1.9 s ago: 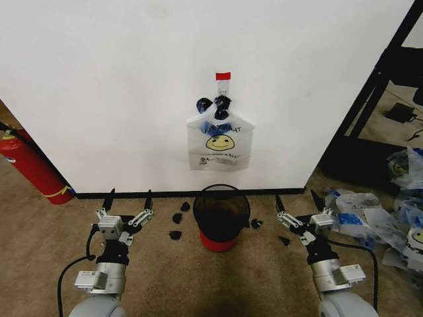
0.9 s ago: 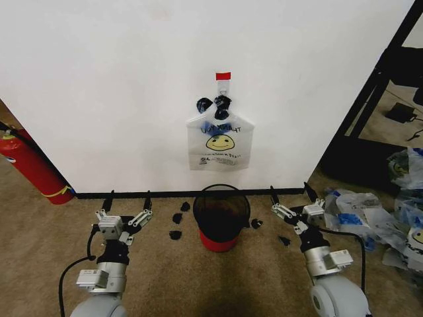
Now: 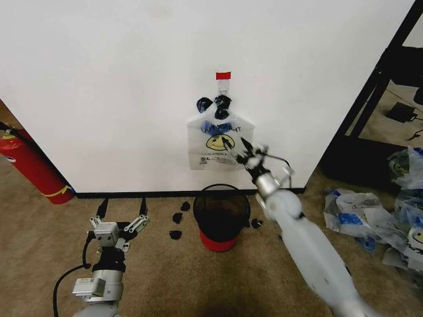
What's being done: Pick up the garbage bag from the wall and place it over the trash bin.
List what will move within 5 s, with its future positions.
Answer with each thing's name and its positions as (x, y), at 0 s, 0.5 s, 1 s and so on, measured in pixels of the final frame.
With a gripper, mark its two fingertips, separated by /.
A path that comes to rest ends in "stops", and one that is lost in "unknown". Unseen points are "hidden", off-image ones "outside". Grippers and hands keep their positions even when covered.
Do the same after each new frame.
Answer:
translucent smiley-face plastic bag with blue handles: (220, 139) (220, 139) (220, 139) (220, 139) (220, 139) (221, 138) (221, 138) (222, 137) (225, 139) (228, 146) (230, 153)
robot's left gripper: (108, 198)/(142, 197) (109, 200)/(142, 198) (110, 200)/(143, 199) (110, 201)/(142, 199) (109, 201)/(142, 199) (111, 200)/(143, 199) (112, 200)/(145, 199) (114, 200)/(146, 199) (116, 200)/(149, 199) (121, 200)/(152, 200) (125, 200)/(156, 200)
robot's right gripper: (239, 135)/(223, 135) (228, 121)/(213, 119) (228, 115)/(213, 113) (223, 115)/(208, 112) (227, 114)/(215, 111) (224, 114)/(221, 114) (228, 117)/(228, 117) (232, 131)/(232, 131) (233, 151)/(233, 151) (242, 176)/(242, 176) (248, 200)/(248, 200)

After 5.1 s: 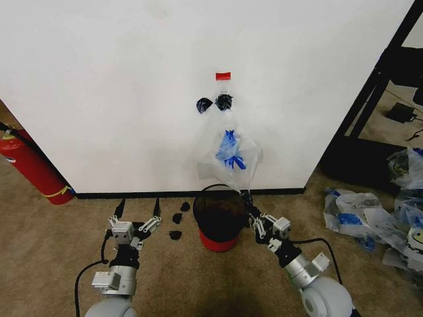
translucent smiley-face plastic bag with blue handles: (231, 154) (231, 157) (228, 160) (229, 158) (230, 155) (231, 154) (231, 154) (230, 153) (228, 152) (224, 149) (223, 146)
robot's left gripper: (125, 200)/(156, 199) (125, 200)/(155, 200) (124, 200)/(154, 200) (127, 198)/(158, 198) (145, 160)/(177, 169) (197, 140)/(221, 158) (212, 153)/(234, 168) (220, 160)/(234, 170) (217, 161)/(220, 163) (214, 147)/(214, 148) (214, 150)/(215, 150)
robot's right gripper: (247, 203)/(247, 204) (245, 218)/(245, 218) (243, 229)/(243, 229) (246, 218)/(246, 218) (243, 205)/(243, 205) (248, 206)/(248, 206) (251, 206)/(251, 206) (252, 206)/(252, 206) (253, 204)/(253, 204) (257, 201)/(257, 201) (266, 202)/(259, 204)

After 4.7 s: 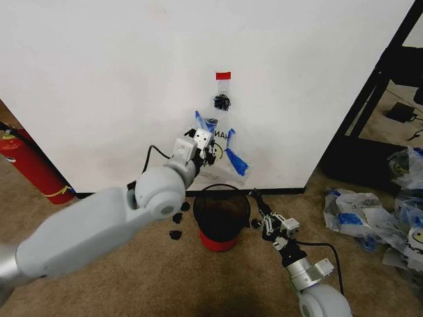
translucent smiley-face plastic bag with blue handles: (221, 148) (224, 145) (227, 143) (229, 144) (229, 145) (230, 145) (231, 146) (231, 151) (228, 165) (226, 178) (229, 184)
robot's left gripper: (213, 141)/(213, 141) (214, 154)/(214, 154) (221, 158)/(222, 158) (227, 160)/(227, 160) (228, 161)/(228, 161) (233, 163)/(233, 163) (234, 162)/(234, 162) (228, 169)/(228, 169) (226, 178)/(226, 178) (217, 187)/(217, 187) (227, 167)/(228, 167)
robot's right gripper: (259, 201)/(259, 201) (272, 198)/(260, 203) (292, 164)/(264, 178) (282, 143)/(257, 161) (271, 143)/(252, 161) (259, 145)/(251, 154) (261, 149)/(261, 149) (270, 156)/(270, 156) (276, 170)/(276, 170) (276, 176)/(276, 176) (289, 156)/(289, 156)

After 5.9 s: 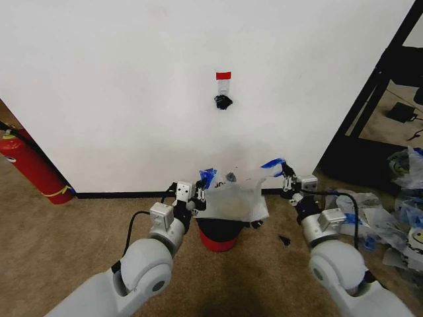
translucent smiley-face plastic bag with blue handles: (234, 194) (233, 189) (233, 177) (232, 182) (229, 196) (226, 204) (223, 208) (223, 210) stops
robot's left gripper: (204, 179)/(205, 179) (203, 177)/(203, 177) (202, 151)/(202, 151) (196, 165)/(196, 165) (195, 183)/(195, 183) (185, 190)/(185, 190) (186, 190)/(187, 190) (190, 190)/(190, 190) (193, 191)/(193, 191) stops
robot's right gripper: (284, 164)/(284, 164) (279, 162)/(279, 162) (281, 134)/(281, 134) (270, 138)/(269, 138) (258, 164)/(257, 164) (267, 174)/(255, 178) (285, 177)/(266, 190) (289, 202)/(277, 218) (279, 211)/(269, 231) (266, 211)/(263, 232) (265, 214)/(263, 225)

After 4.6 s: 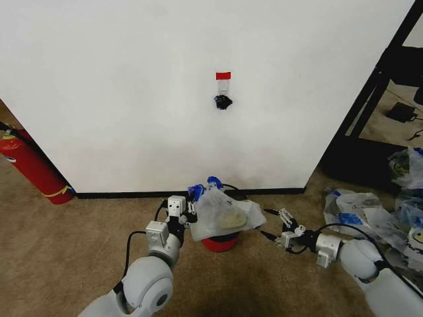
translucent smiley-face plastic bag with blue handles: (223, 212) (223, 212) (223, 212) (224, 210) (226, 203) (221, 206) (218, 208) (218, 209) stops
robot's left gripper: (193, 193)/(193, 193) (194, 194)/(194, 194) (194, 195)/(194, 195) (201, 188)/(201, 188) (207, 187)/(207, 187) (208, 189)/(208, 189) (207, 192)/(207, 192) (207, 194)/(207, 194) (210, 196)/(210, 196) (211, 199)/(211, 199) (207, 201)/(207, 201)
robot's right gripper: (266, 211)/(264, 231) (264, 214)/(263, 224) (262, 218)/(262, 218) (261, 204)/(261, 204) (258, 190)/(258, 190) (236, 193)/(236, 193) (221, 201)/(221, 201) (225, 201)/(225, 201) (238, 199)/(232, 203) (270, 188)/(253, 194) (254, 187)/(238, 184)

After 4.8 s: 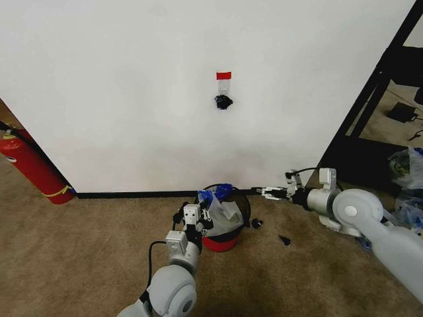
robot's left gripper: (207, 200)/(207, 200) (206, 201)/(207, 201) (208, 203)/(208, 203) (209, 205)/(209, 205) (212, 206)/(212, 206) (213, 206)/(213, 206) (213, 206)/(213, 206) (212, 197)/(212, 197) (207, 179)/(207, 179) (193, 198)/(193, 198) (199, 210)/(199, 210)
robot's right gripper: (271, 187)/(254, 187) (248, 194)/(233, 189) (239, 196)/(226, 188) (236, 197)/(222, 189) (231, 195)/(218, 187) (225, 195)/(217, 191) (219, 193)/(219, 193) (230, 184)/(230, 184) (241, 178)/(241, 178) (254, 191)/(254, 191) (262, 205)/(262, 205)

